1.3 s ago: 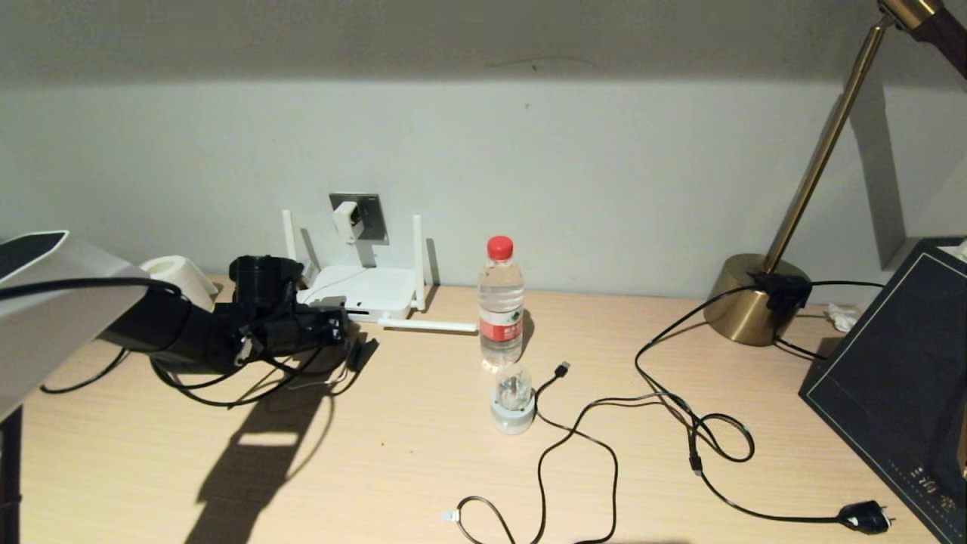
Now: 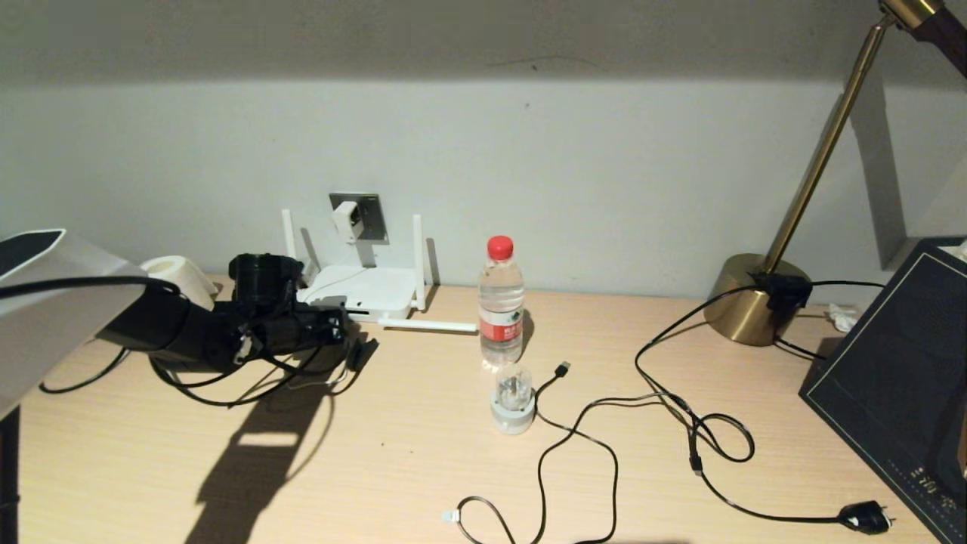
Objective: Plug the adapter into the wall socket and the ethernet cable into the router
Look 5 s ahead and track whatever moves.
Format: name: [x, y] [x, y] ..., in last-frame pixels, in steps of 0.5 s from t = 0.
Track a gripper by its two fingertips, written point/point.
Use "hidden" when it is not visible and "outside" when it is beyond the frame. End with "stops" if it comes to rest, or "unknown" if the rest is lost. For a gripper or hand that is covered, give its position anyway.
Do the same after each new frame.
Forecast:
robot's left gripper: [336, 326]/[339, 325] [337, 325]/[341, 324] [339, 324]/[342, 324] [340, 323]/[344, 323] [341, 320]/[345, 320] [342, 322]/[345, 322] [324, 325]/[357, 323] [312, 309]/[362, 307] [266, 273]/[290, 273] [120, 532]/[122, 533] outside

